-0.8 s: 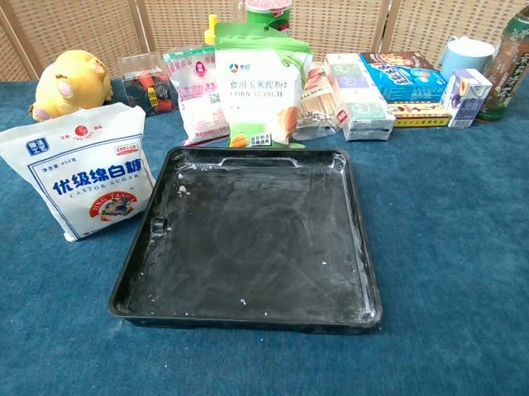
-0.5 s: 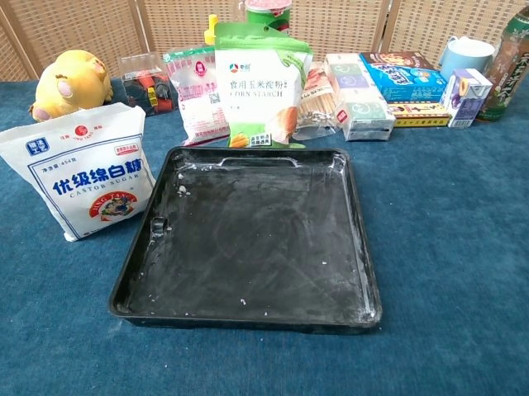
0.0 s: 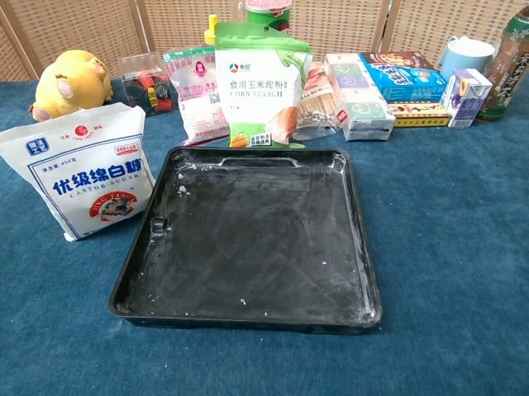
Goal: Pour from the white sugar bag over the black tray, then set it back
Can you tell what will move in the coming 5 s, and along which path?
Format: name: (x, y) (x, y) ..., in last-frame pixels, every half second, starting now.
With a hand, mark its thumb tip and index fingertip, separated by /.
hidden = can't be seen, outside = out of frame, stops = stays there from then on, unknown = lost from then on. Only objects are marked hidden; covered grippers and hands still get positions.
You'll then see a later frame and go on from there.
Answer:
white sugar bag: (88, 169) (88, 169) (88, 169) (88, 170) (90, 163) (86, 144) (66, 103) (76, 87) (101, 117) (132, 140) (134, 148)
left robot hand: outside (43, 244)/(4, 160) (86, 234)/(51, 157) (110, 226)/(84, 157) (121, 208)/(99, 158) (111, 186)/(92, 142) (85, 150)/(68, 102) (69, 120)/(77, 63) (76, 124)/(109, 87) (107, 116)/(150, 93) (114, 120)/(157, 102)

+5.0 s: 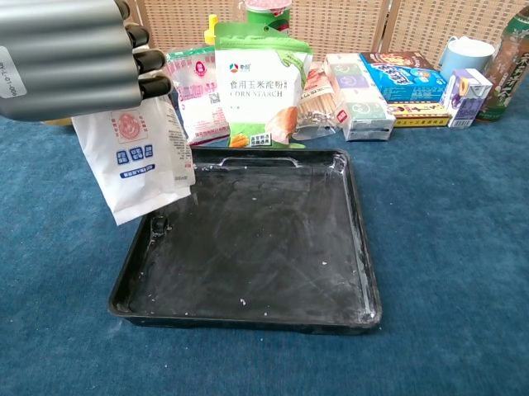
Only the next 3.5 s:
white sugar bag: (134, 148) (118, 136) (125, 139) (121, 117) (82, 78) (63, 81) (82, 117) (93, 188)
left robot hand: (114, 120)/(157, 102) (93, 118)/(132, 95) (99, 122)/(136, 98) (92, 121)/(125, 83) (62, 112)/(81, 65) (66, 130)/(64, 82) (77, 166)/(79, 108) (43, 191)/(52, 139)

